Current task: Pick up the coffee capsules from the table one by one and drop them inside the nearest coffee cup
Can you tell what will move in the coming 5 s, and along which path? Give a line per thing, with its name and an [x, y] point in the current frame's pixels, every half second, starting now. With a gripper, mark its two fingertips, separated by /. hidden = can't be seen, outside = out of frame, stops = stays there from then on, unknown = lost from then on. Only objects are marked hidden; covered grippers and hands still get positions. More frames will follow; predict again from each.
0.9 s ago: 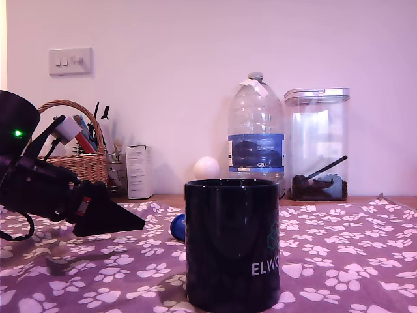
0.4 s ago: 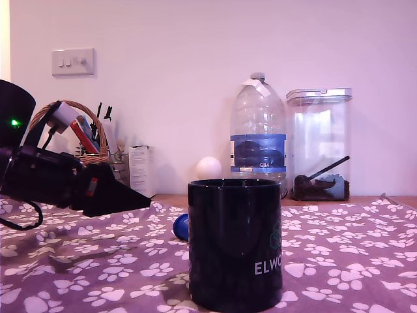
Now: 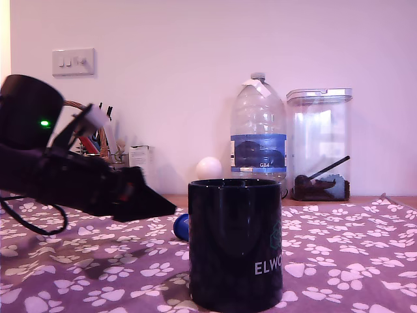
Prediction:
blue coffee capsule: [186, 227] [186, 227] [186, 227] hidden hidden hidden hidden hidden [193, 137] [212, 131] [218, 132]
black robot gripper: [175, 210]/[173, 208] [193, 220]/[191, 214] [205, 215]/[196, 207] [206, 224]/[196, 214] [207, 234]/[197, 220] [206, 235]/[198, 224] [206, 229]/[200, 221] [206, 208]/[198, 202] [206, 159]/[194, 158] [225, 132]/[206, 138] [232, 136]/[213, 137]

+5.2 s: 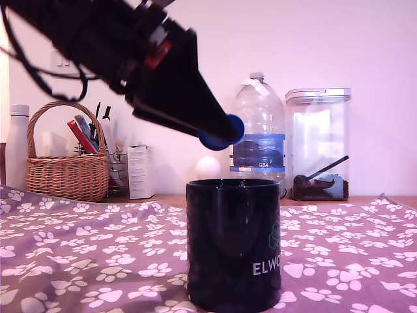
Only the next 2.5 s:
blue coffee capsule: [221, 132] [237, 167] hidden hidden hidden hidden
black robot gripper: [235, 137]/[216, 137] [250, 173]/[230, 171] [250, 174]/[229, 172] [242, 156]/[224, 156] [201, 103]/[194, 105] [169, 127]/[167, 126]

